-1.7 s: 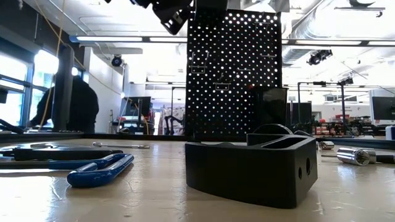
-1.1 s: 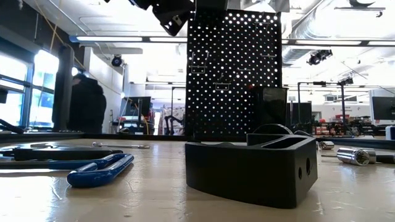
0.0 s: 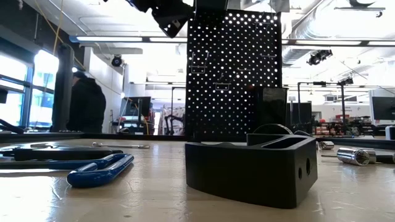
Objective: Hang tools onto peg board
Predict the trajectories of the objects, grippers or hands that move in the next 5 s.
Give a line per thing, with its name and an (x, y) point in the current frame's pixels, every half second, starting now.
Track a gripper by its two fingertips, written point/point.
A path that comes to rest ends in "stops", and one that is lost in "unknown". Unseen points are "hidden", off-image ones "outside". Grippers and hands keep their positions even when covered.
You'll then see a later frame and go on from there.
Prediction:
red T-handle hex key: (268, 10) (267, 14) (266, 18) (265, 22) (265, 28) stops
robot's left gripper: (190, 13)/outside (191, 15)/outside (193, 18)/(184, 2) (192, 17)/(183, 1) (192, 18)/(183, 1) (192, 18)/(182, 2) (192, 18)/(182, 2) (173, 48)/(165, 37) (124, 101)/(109, 92) (56, 92)/(9, 73) (65, 164)/(30, 171)
robot's right gripper: outside outside outside (267, 0)/(266, 2) (267, 6)/(266, 7) (267, 6)/(266, 9) outside outside outside outside/(313, 10) outside/(309, 11)

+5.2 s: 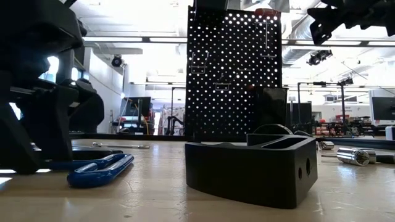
blue T-handle hex key: (67, 169) (104, 157) (144, 113) (155, 78) (166, 58) (174, 42) (169, 81) (162, 144) (164, 146) stops
robot's left gripper: (76, 175)/(50, 185) (135, 163)/(134, 163) (168, 106)/(168, 106) (181, 71)/(181, 71) (189, 49)/(189, 49) (193, 28)/(193, 28) (192, 28)/(192, 28) (192, 33)/(192, 33) (176, 115)/(175, 116) (159, 144)/(157, 147) (149, 162)/(148, 162)
robot's right gripper: outside/(309, 9) outside/(308, 5) (322, 5)/(310, 18) (294, 13)/(284, 26) (256, 14)/(254, 30) (234, 11)/(232, 27) (207, 9)/(209, 24) (206, 36)/(209, 42) (216, 83)/(220, 88) (221, 94)/(227, 100) (218, 89)/(224, 95)

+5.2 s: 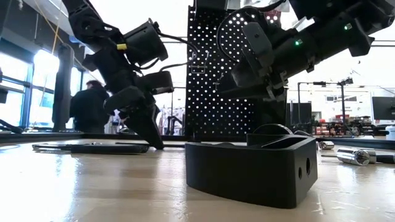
blue T-handle hex key: (167, 146) (155, 91) (143, 37) hidden hidden hidden hidden hidden hidden hidden hidden
robot's left gripper: (151, 158)/(151, 158) (165, 111)/(165, 111) (162, 21)/(162, 21) outside outside outside outside outside outside outside outside
robot's right gripper: (218, 89)/(224, 95) (239, 60)/(239, 61) outside outside outside outside outside outside outside outside outside

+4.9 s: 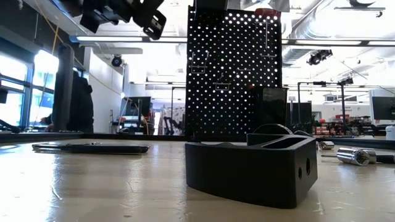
red T-handle hex key: (266, 30) (266, 30) (266, 30) (266, 30) (266, 30) (266, 28) (263, 61) (248, 116) (235, 125) (235, 133) (235, 141)
robot's left gripper: outside (166, 1)/outside outside outside (161, 1)/outside (158, 6)/outside (158, 5)/outside (157, 6)/outside (156, 9)/outside stops

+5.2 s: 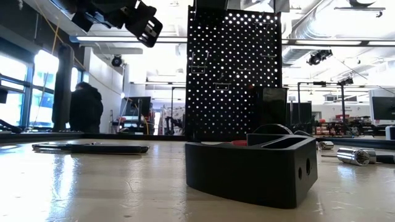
blue T-handle hex key: (275, 4) hidden hidden hidden hidden hidden hidden (280, 5) (268, 7) (269, 12) (265, 29)
robot's left gripper: (154, 12)/outside (153, 11)/outside (152, 12)/outside (152, 12)/outside (151, 13)/(138, 1) (151, 13)/(137, 1) (150, 16)/(136, 3) (147, 20)/(134, 7) (147, 21)/(133, 9) (148, 24)/(134, 12) (147, 28)/(133, 16)
robot's right gripper: outside outside outside outside outside outside outside outside outside outside (268, 9)/(268, 9)

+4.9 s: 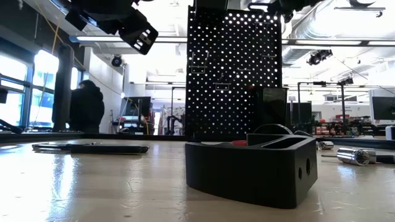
blue T-handle hex key: (265, 28) (266, 32) (268, 35) (271, 37) (276, 38) (275, 39) (272, 40) stops
robot's left gripper: (147, 27)/(134, 15) (147, 29)/(134, 17) (148, 28)/(134, 17) (147, 28)/(134, 17) (148, 29)/(135, 17) (148, 29)/(135, 17) (148, 30)/(136, 18) (149, 30)/(136, 19) (149, 30)/(136, 19) (148, 30)/(136, 18) (148, 35)/(136, 23)
robot's right gripper: (268, 7)/(267, 8) (272, 12)/(272, 12) (272, 13)/(272, 14) (273, 13)/(271, 16) (273, 13)/(271, 17) (280, 3)/(278, 7) (283, 20)/(282, 23) (273, 28)/(273, 30) (269, 25)/(269, 28) (267, 28)/(268, 30) (285, 13)/(285, 16)

